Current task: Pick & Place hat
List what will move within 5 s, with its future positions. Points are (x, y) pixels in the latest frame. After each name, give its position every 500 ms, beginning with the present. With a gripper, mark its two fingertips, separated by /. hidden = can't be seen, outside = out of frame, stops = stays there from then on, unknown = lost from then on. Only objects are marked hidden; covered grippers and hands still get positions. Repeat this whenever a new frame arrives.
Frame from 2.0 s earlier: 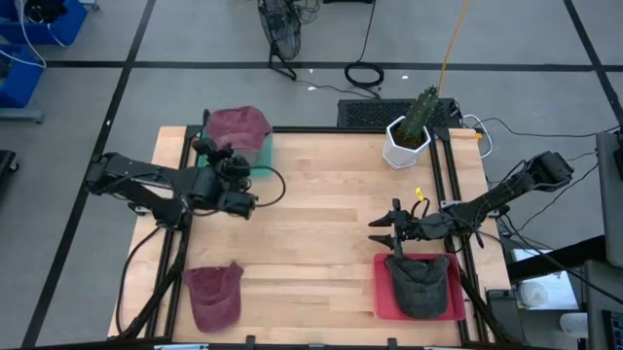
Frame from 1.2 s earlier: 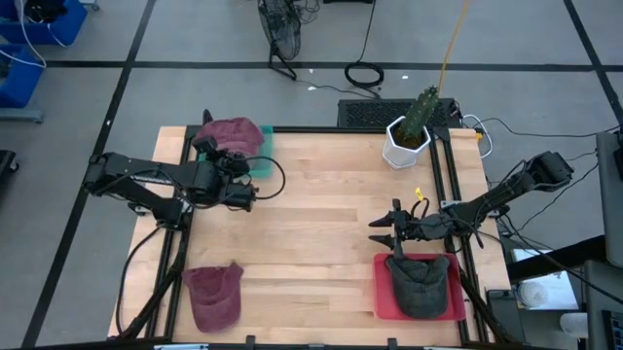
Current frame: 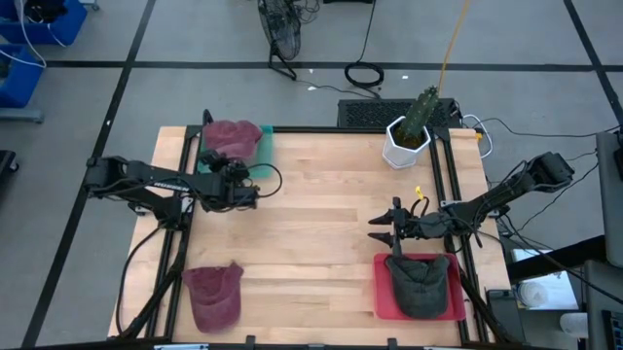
robot's left gripper: (224, 152)/(226, 154) (221, 151)/(224, 154) (225, 153)/(233, 164) (250, 154)/(259, 167) (246, 153)/(251, 156) (239, 157)/(240, 157) (235, 157)/(236, 157) (247, 155)/(248, 155) (231, 140)/(233, 140) (227, 154)/(228, 154) (230, 156)/(230, 156)

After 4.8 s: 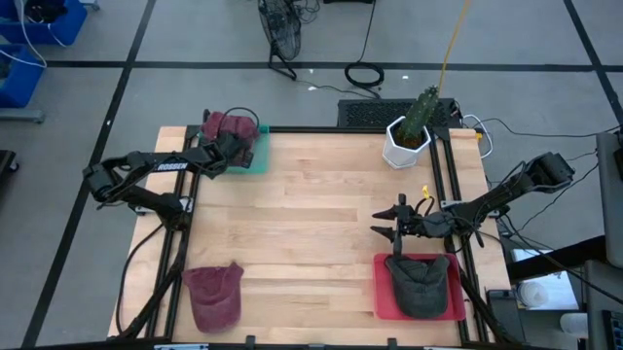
maroon baseball cap: (213, 296) (213, 296) (213, 296) (213, 296) (213, 296) (213, 296) (211, 296) (210, 296) (219, 286) (239, 250) (248, 197)
robot's left gripper: (227, 155)/(228, 155) (235, 153)/(237, 154) (271, 156)/(274, 159) (296, 194)/(296, 198) (275, 229)/(275, 233) (233, 276)/(235, 282) (213, 293)/(220, 309) (210, 282)/(217, 295) (213, 285)/(215, 289) (245, 256)/(245, 256) (245, 200)/(245, 200)

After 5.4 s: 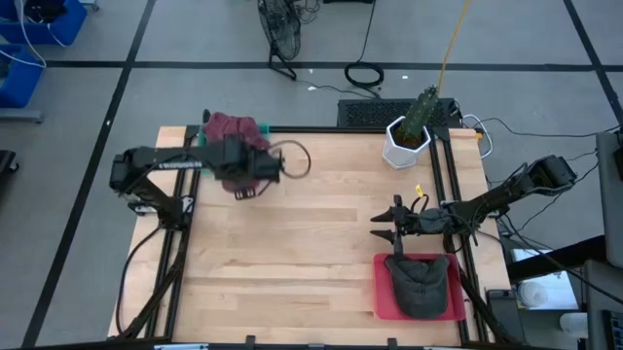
maroon baseball cap: (242, 161) (223, 141) (226, 139) (230, 137) (231, 138) (231, 137) (234, 138) (236, 139) stops
robot's left gripper: (242, 166)/(242, 166) (222, 146)/(222, 147) (226, 142)/(227, 143) (242, 138)/(242, 139) (237, 134)/(240, 142) (230, 130)/(235, 143) (231, 143)/(237, 148) (228, 144)/(231, 146) (230, 148)/(232, 148) (234, 134)/(236, 136) (237, 143)/(239, 145)
robot's right gripper: (369, 231)/(369, 221) (370, 231)/(370, 222) (369, 227)/(370, 217) (368, 218)/(370, 208) stops

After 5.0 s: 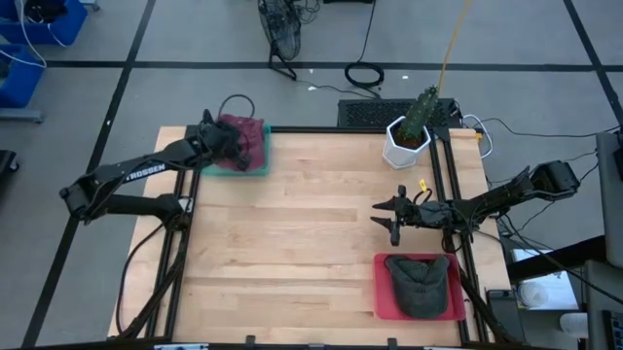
robot's left gripper: (237, 143)/(239, 145) (249, 152)/(250, 154) (234, 145)/(236, 147) (214, 139)/(216, 140) (216, 145)/(218, 146) (218, 147)/(220, 148) (238, 140)/(239, 141) (270, 172)/(271, 174) (254, 186)/(255, 188) (252, 201)/(252, 203) (250, 209)/(250, 212)
robot's right gripper: (370, 217)/(371, 207) (370, 217)/(371, 207) (370, 217)/(371, 207) (370, 217)/(371, 207) (370, 216)/(372, 207) (370, 216)/(372, 207) (370, 216)/(372, 207) (369, 214)/(371, 205) (375, 212)/(377, 203) (385, 213)/(385, 204) (392, 211)/(391, 202)

